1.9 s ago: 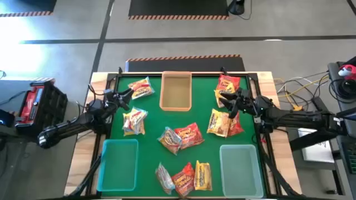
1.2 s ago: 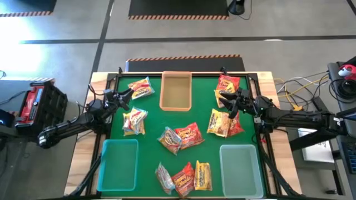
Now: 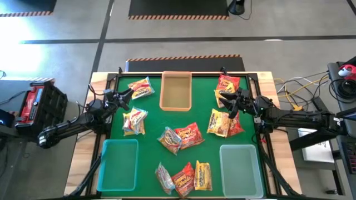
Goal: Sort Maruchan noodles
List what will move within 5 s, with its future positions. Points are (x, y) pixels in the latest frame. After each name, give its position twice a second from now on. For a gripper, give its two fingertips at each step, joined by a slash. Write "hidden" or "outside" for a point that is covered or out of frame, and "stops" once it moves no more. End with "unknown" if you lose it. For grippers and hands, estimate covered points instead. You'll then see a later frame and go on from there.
robot's left gripper: (132, 89)/(134, 91) (132, 89)/(134, 91) (132, 89)/(134, 91) (131, 88)/(133, 89) (130, 86)/(131, 87) (133, 88)/(133, 89) (136, 89)/(136, 89) (144, 93)/(145, 93) (157, 103)/(158, 104) (162, 124)/(163, 125) (161, 135)/(163, 136)
robot's right gripper: (219, 98)/(220, 94) (219, 97)/(220, 94) (219, 97)/(220, 94) (220, 96)/(220, 94) (216, 93)/(218, 91) (214, 92)/(216, 90) (215, 97)/(218, 95) (219, 113)/(223, 111) (212, 118)/(215, 117) (193, 124)/(195, 122) (184, 134)/(186, 131)

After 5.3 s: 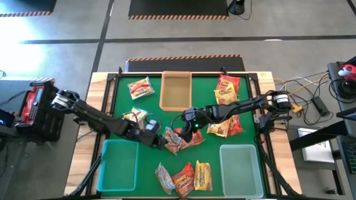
blue and white noodle packet: (171, 141) (172, 141) (172, 139) (172, 138) (172, 137) (172, 136) (172, 136) (175, 136) (177, 125) (183, 119) (186, 119)
red noodle packet: (189, 136) (189, 136) (191, 135) (192, 135) (193, 134) stops
robot's left gripper: (166, 142)/(168, 143) (165, 145)/(168, 147) (171, 147)/(173, 148) (170, 144)/(172, 145) (170, 142)/(173, 143) (171, 142)/(173, 143) (171, 142)/(173, 143) (171, 144)/(173, 146) (170, 143)/(172, 144) (170, 135)/(172, 136) (164, 126)/(166, 127)
robot's right gripper: (179, 135)/(181, 132) (176, 136)/(179, 132) (176, 137)/(179, 131) (177, 134)/(180, 128) (176, 133)/(179, 127) (173, 136)/(177, 130) (174, 135)/(176, 133) (177, 134)/(177, 134) (180, 124)/(180, 124) (183, 100)/(183, 100) (187, 107)/(187, 106)

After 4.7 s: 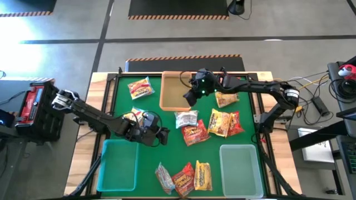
robot's left gripper: (168, 129)/(170, 130) (167, 129)/(169, 130) (172, 133)/(175, 134) (179, 128)/(181, 128) (183, 117)/(186, 118) (184, 115)/(186, 115) (184, 114)/(187, 115) (186, 113)/(188, 114) (185, 113)/(188, 114) (185, 114)/(188, 115) (184, 118)/(187, 118)
robot's right gripper: (184, 96)/(184, 96) (190, 115)/(191, 113) (199, 118)/(199, 112) (197, 118)/(197, 113) (196, 122)/(197, 116) (197, 119)/(197, 113) (196, 119)/(197, 111) (196, 117)/(197, 106) (195, 118)/(196, 107) (196, 116)/(196, 109) (198, 114)/(198, 112)

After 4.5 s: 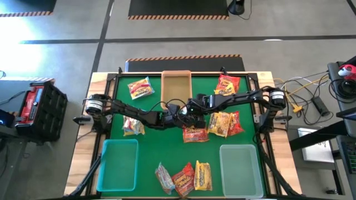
blue and white noodle packet: (188, 117) (189, 116) (191, 114) (192, 113) (184, 94) (180, 81) (174, 75) (177, 76) stops
robot's left gripper: (185, 114)/(188, 115) (184, 118)/(187, 118) (182, 119)/(184, 120) (177, 117)/(180, 118) (173, 112)/(175, 113) (163, 109)/(166, 110) (161, 105)/(164, 107) (158, 98)/(161, 99) (158, 97)/(161, 99) (158, 98)/(161, 99) (169, 108)/(171, 110)
robot's right gripper: (196, 116)/(196, 109) (198, 114)/(198, 112) (198, 115)/(198, 115) (198, 114)/(198, 114) (190, 96)/(190, 96) (184, 82)/(184, 82) (179, 77)/(180, 77) (183, 78)/(183, 78) (181, 75)/(182, 73) (183, 67)/(184, 64) (194, 87)/(196, 84)

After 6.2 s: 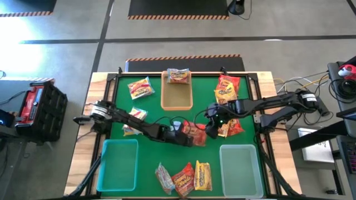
red noodle packet: (194, 133) (192, 133) (190, 133) (188, 132) (189, 132) (196, 130) (213, 134) (230, 144) (236, 149) stops
robot's left gripper: (187, 139)/(189, 140) (181, 136)/(184, 137) (180, 136)/(182, 137) (179, 136)/(181, 137) (179, 137)/(181, 138) (178, 137)/(180, 139) (178, 138)/(180, 140) stops
robot's right gripper: (205, 129)/(206, 127) (203, 125)/(204, 122) (196, 128)/(198, 123) (191, 135)/(193, 130) (194, 133)/(194, 131) (200, 130)/(201, 128) (222, 137)/(222, 135) (240, 148)/(240, 145) (243, 151)/(242, 148) (241, 151)/(240, 148) (240, 149)/(240, 144)

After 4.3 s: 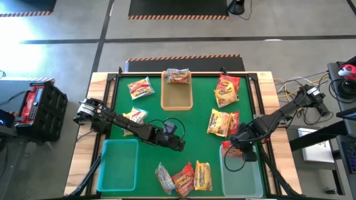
yellow noodle packet: (203, 176) (203, 176) (203, 176) (203, 176) (203, 176) (203, 176) (203, 176) (203, 176) (202, 174) (200, 172) (199, 170)
robot's left gripper: (179, 139)/(181, 140) (178, 140)/(180, 141) (179, 145)/(181, 146) (184, 156)/(186, 158) (186, 160)/(188, 162) (190, 167)/(194, 171) (197, 173)/(202, 177) (198, 174)/(205, 178) (194, 171)/(202, 175) (196, 171)/(203, 174) (196, 170)/(200, 171)
robot's right gripper: (242, 150)/(242, 148) (240, 149)/(239, 144) (234, 147)/(233, 142) (222, 150)/(220, 144) (217, 157)/(215, 151) (216, 175)/(214, 170) (212, 182)/(210, 176) (211, 181)/(210, 176) (210, 180)/(209, 174) (207, 176)/(206, 170) (206, 174)/(205, 168)

